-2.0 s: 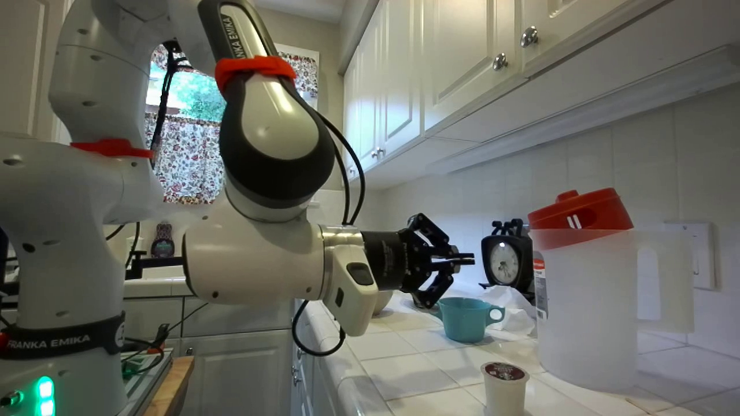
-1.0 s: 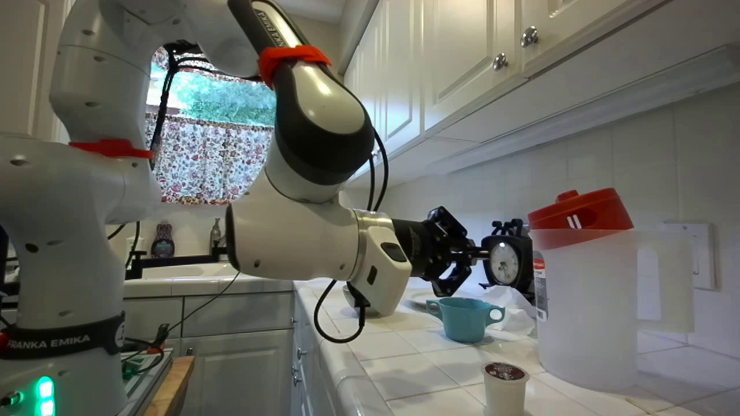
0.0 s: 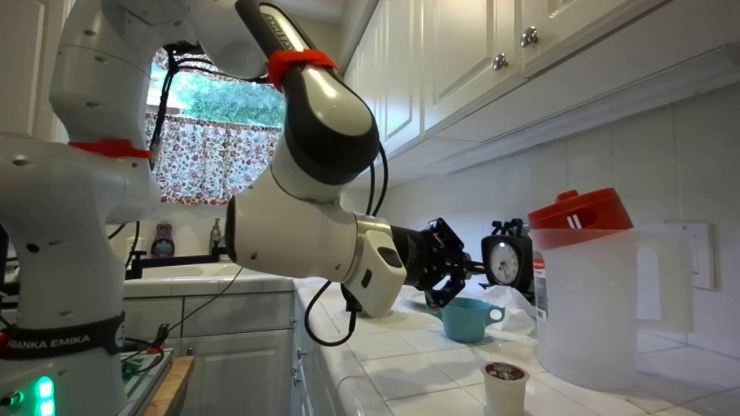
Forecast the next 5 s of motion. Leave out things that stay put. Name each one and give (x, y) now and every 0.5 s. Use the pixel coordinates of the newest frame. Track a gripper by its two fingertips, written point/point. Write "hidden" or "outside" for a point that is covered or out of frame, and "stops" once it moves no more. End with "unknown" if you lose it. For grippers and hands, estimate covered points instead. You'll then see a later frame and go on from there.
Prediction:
gripper: (477, 273)/(477, 271) (483, 274)/(483, 272) (483, 273)/(483, 271) (478, 280)/(478, 279) (479, 289)/(480, 288) (486, 291)/(486, 289) (495, 280)/(495, 279) (498, 268)/(498, 267) (496, 263)/(496, 262) (495, 257)/(495, 256) (493, 256)/(493, 255)

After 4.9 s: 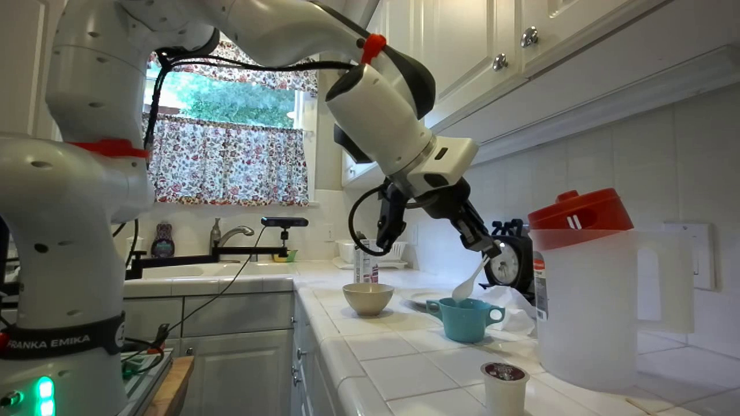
white plastic spoon: (469, 282) (469, 285) (472, 286) (474, 288) (475, 292) (477, 295) (481, 291) (477, 289) (468, 290) (459, 291) (459, 294)
teal two-handled cup: (465, 319) (465, 319) (465, 319) (465, 319) (465, 319) (465, 319) (465, 319) (462, 317) (458, 315) (453, 312) (449, 313)
gripper: (494, 255)/(494, 254) (493, 257)/(493, 256) (497, 256)/(496, 256) (496, 260)/(496, 260) (494, 268)/(493, 268) (497, 270)/(496, 269) (504, 262)/(503, 262) (500, 255)/(499, 255) (483, 257)/(482, 257) (472, 271)/(471, 271) (475, 272)/(474, 272)

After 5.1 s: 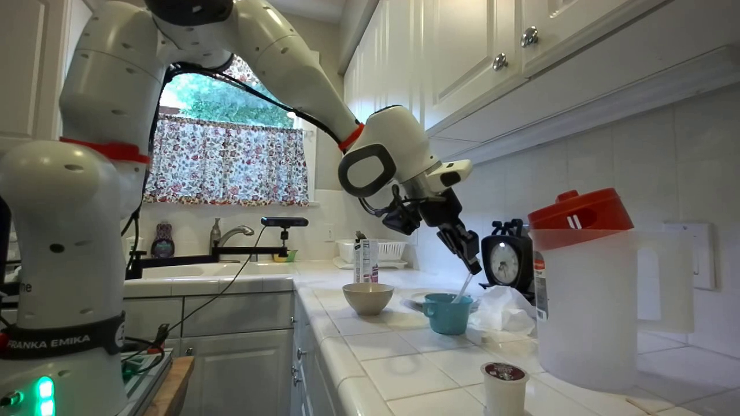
white plastic spoon: (460, 295) (464, 288) (457, 278) (446, 279) (452, 285) (455, 282) (447, 282) (437, 284) (451, 289) (455, 285) (443, 283)
gripper: (477, 272)/(476, 271) (481, 263)/(480, 263) (470, 247)/(469, 247) (458, 250)/(457, 250) (466, 261)/(466, 261) (471, 254)/(471, 254) (456, 247)/(456, 247) (448, 259)/(448, 259) (465, 264)/(464, 264) (469, 258)/(468, 257) (455, 260)/(455, 260)

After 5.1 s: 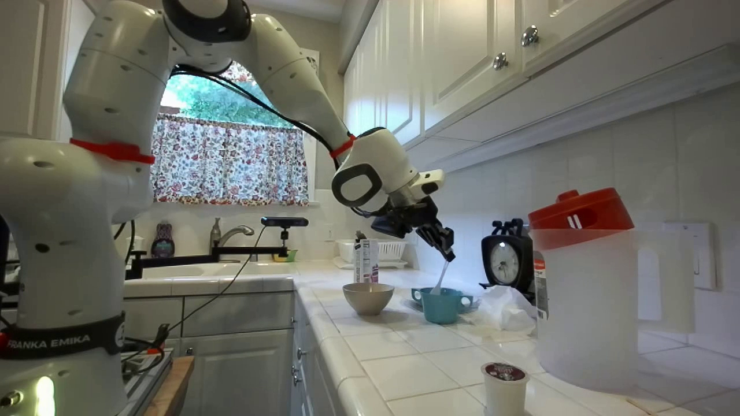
white plastic spoon: (439, 283) (439, 287) (452, 289) (448, 289) (443, 289) (443, 290) (445, 291) (444, 298) (437, 300) stops
gripper: (451, 259)/(450, 259) (452, 265)/(451, 265) (465, 268)/(465, 268) (461, 266)/(460, 266) (454, 267)/(453, 266) (457, 274)/(456, 273) (459, 278)/(458, 277) (459, 291)/(452, 282) (447, 299)/(432, 279) (427, 300)/(412, 280) (420, 263)/(404, 248)

